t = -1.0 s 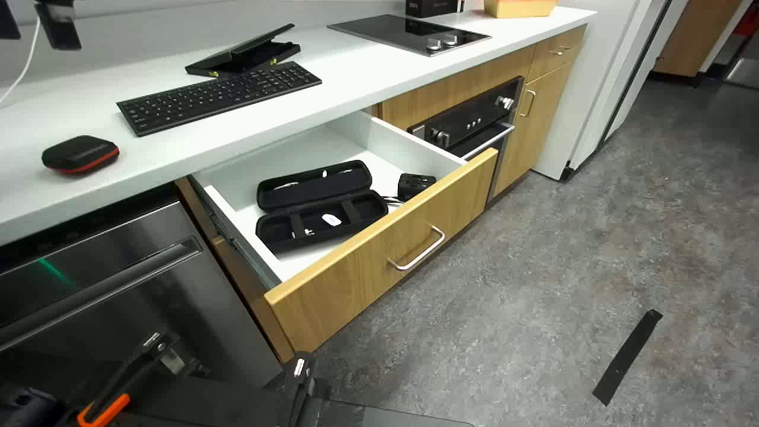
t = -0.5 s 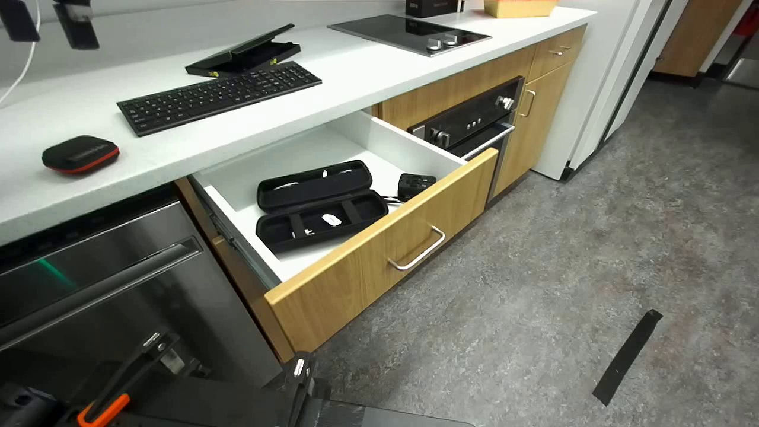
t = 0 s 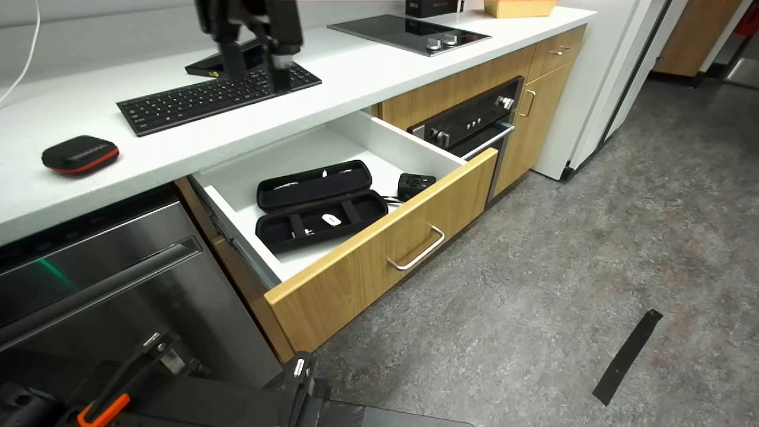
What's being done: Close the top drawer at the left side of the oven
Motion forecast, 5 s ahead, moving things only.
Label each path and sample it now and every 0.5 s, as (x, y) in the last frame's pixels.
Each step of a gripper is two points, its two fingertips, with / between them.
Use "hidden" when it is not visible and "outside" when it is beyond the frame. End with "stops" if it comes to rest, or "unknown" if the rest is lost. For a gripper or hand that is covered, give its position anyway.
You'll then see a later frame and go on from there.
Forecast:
wooden drawer with metal handle: (346, 223) (346, 223) (346, 223) (346, 223) (346, 223) (342, 220) (320, 204) (296, 187) (289, 183) (287, 181) (274, 172)
open black zip case: (319, 206) (319, 206) (319, 206) (319, 206) (319, 206) (316, 204) (297, 190) (278, 174) (271, 170) (269, 168) hidden
small black device with cable: (415, 187) (415, 187) (415, 187) (415, 187) (415, 187) (411, 185) (395, 174) hidden hidden hidden hidden
black robot gripper: (236, 78)/(282, 91) (351, 132)/(400, 162) (363, 143)/(416, 174) (428, 175)/(477, 206) (471, 224)/(512, 261) (461, 236)/(489, 270) (425, 216)/(453, 245) (392, 198)/(422, 220) (386, 196)/(415, 217) (379, 198)/(407, 216) (359, 186)/(388, 201)

